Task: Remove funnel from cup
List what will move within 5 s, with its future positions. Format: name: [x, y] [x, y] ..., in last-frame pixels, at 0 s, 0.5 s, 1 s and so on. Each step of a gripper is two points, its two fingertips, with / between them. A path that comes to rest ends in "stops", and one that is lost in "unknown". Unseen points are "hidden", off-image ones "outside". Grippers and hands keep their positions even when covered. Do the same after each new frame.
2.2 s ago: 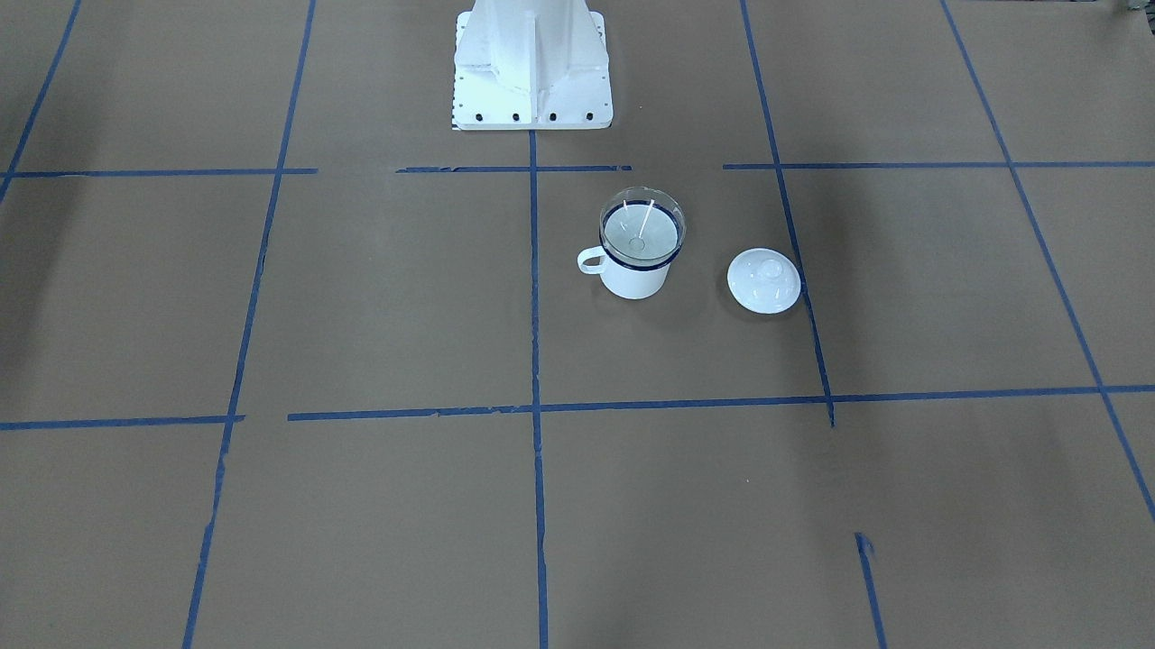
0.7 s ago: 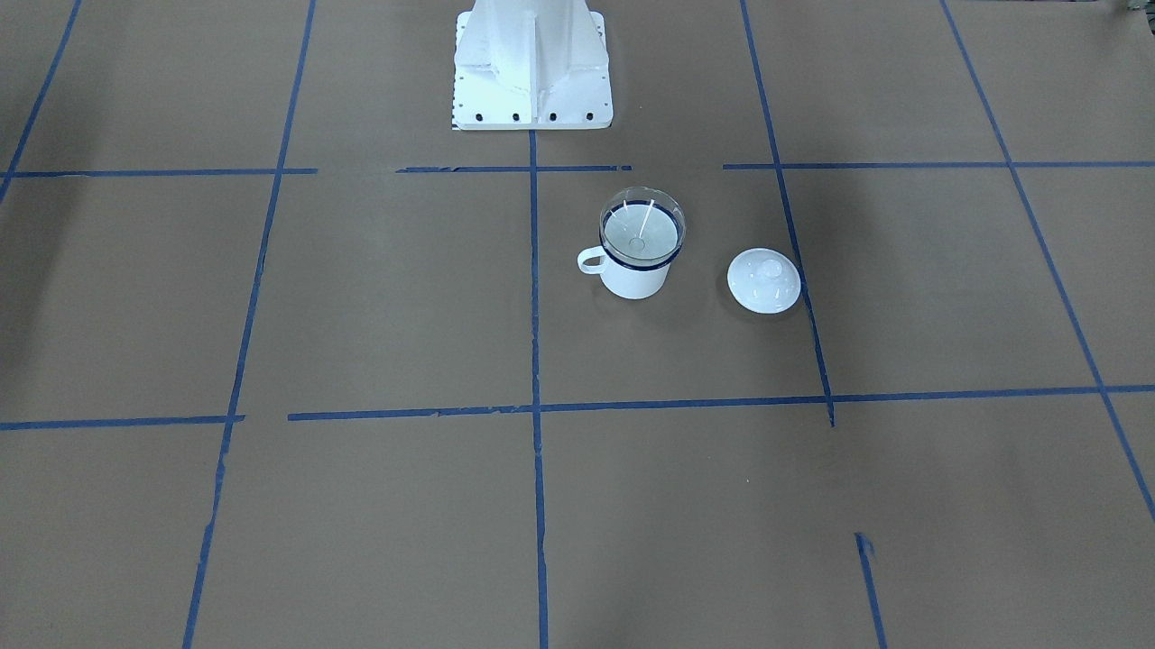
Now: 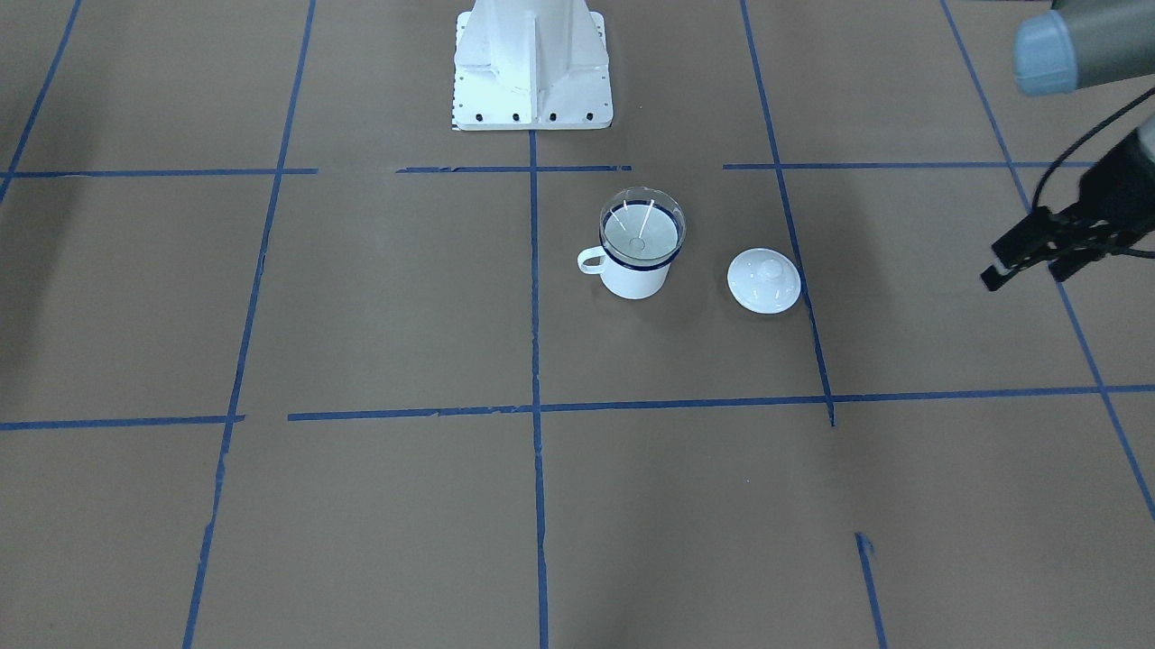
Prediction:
clear funnel: [643, 229] [643, 229] [643, 229] [643, 229] [643, 229] [643, 227] [644, 223] [647, 209] [702, 302] [746, 387] [756, 427]
robot's left gripper: [1046, 277]/[984, 285] [813, 251]/[767, 284] [690, 214]/[652, 261] [645, 229]/[611, 277] [637, 233]/[607, 273] [624, 245]/[614, 260] [616, 243]/[614, 245] [632, 226]/[631, 228] [691, 322]/[689, 324] [735, 428]/[734, 430] [773, 481]/[772, 483]

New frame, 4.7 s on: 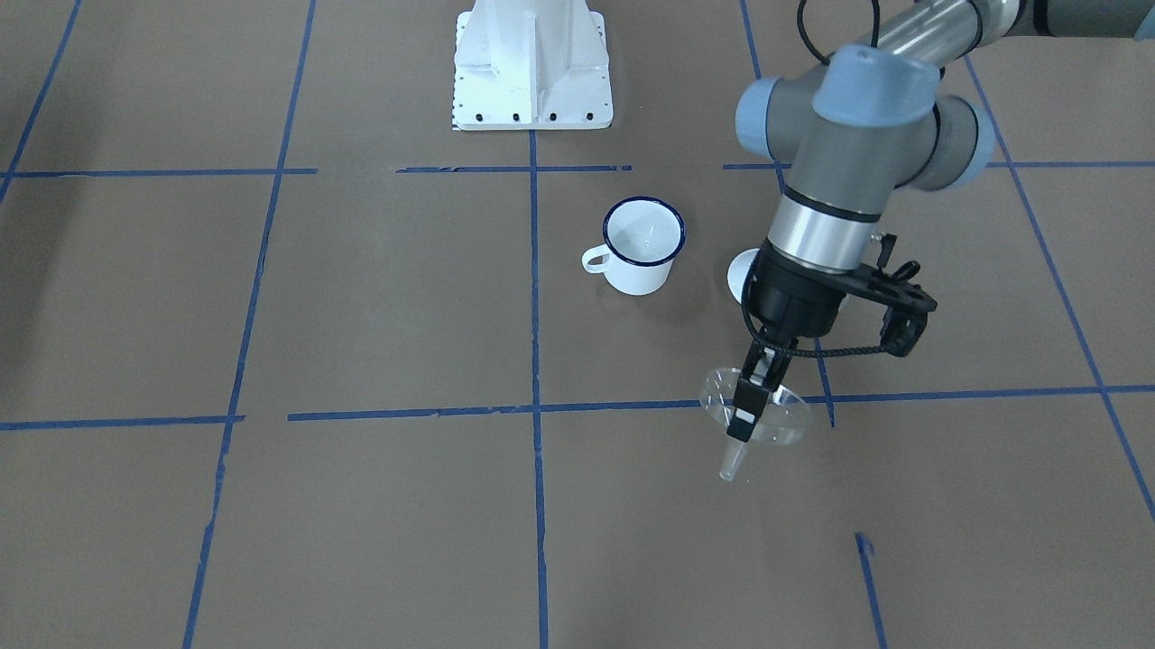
clear funnel: [754, 413] [757, 441] [757, 457] stops
robot's left gripper: [756, 473]/[755, 475] [767, 475]/[767, 476] [746, 462]/[745, 464] [749, 452]/[743, 466] [752, 378]/[734, 403] [803, 284]/[776, 311] [804, 242]/[762, 270] [773, 243]/[729, 271] [774, 252]/[735, 277] [778, 255]/[739, 278] [778, 258]/[745, 278]

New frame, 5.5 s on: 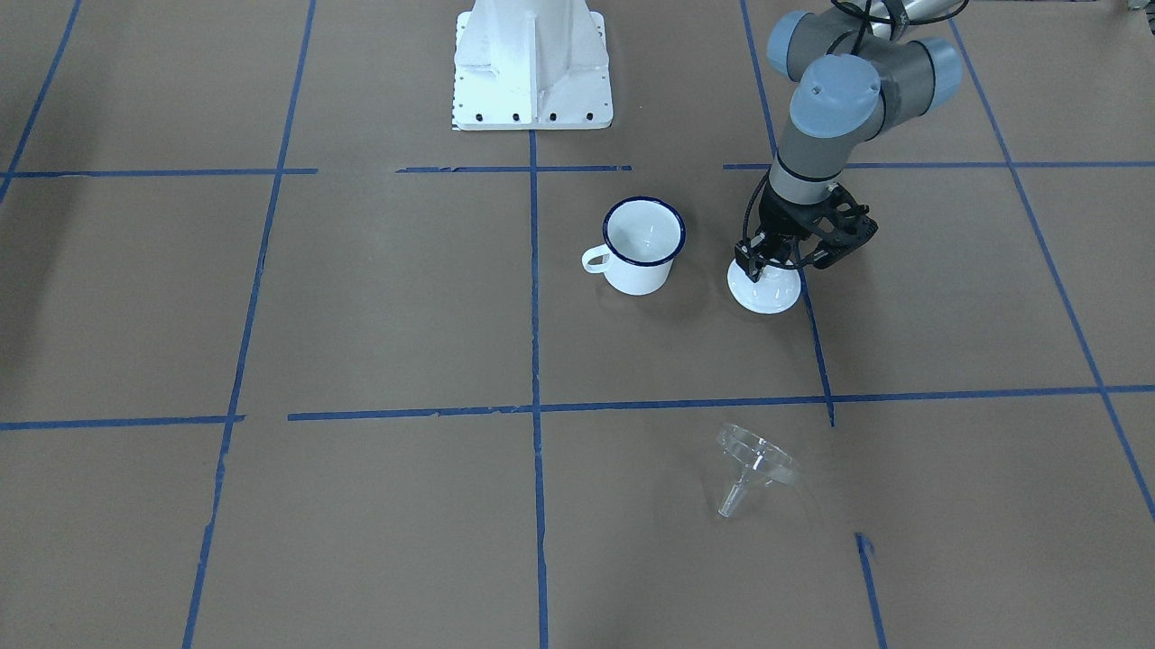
white round lid: [763, 281] [765, 281] [759, 277] [748, 269] [704, 252] [661, 237] [657, 234] [652, 231] stops
robot's left gripper: [777, 261]/[751, 278] [779, 264]/[755, 279] [783, 270]/[766, 281] [768, 252]/[750, 265] [702, 228]/[684, 243] [670, 216]/[652, 232] [663, 212]/[645, 227] [661, 210]/[643, 225] stops

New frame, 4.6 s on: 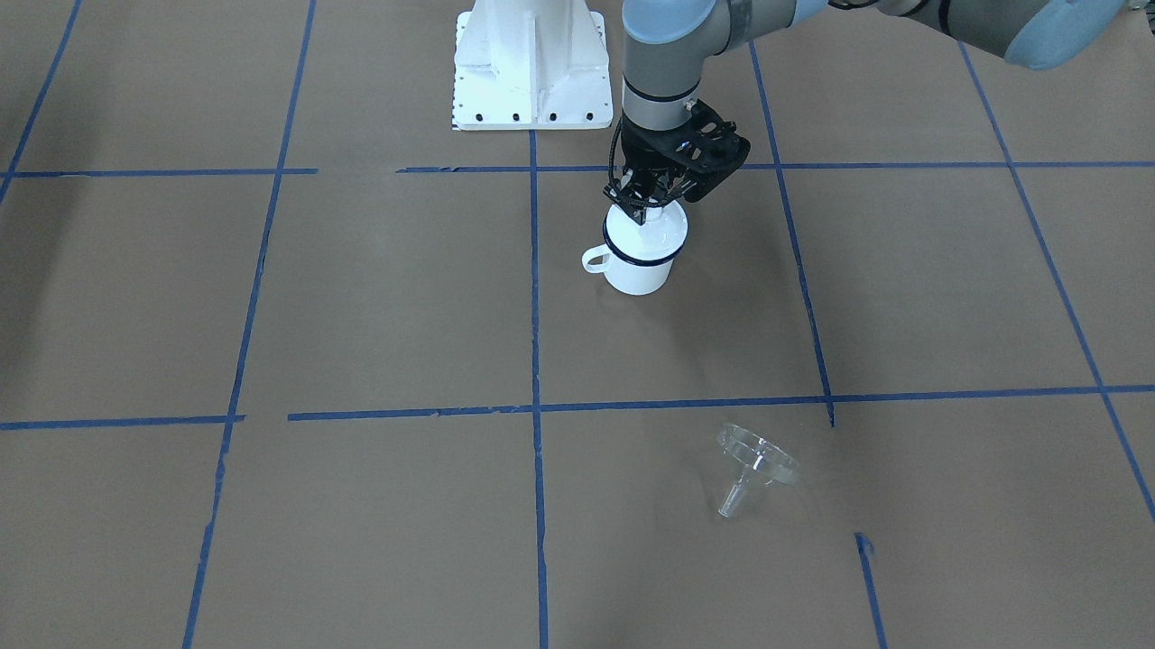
robot's left gripper: [656, 206]/[638, 221] [655, 206]/[637, 220] [655, 205]/[636, 220] [670, 195]/[627, 227] [796, 253]/[737, 280] [1107, 303]/[1026, 310] outside outside outside outside outside

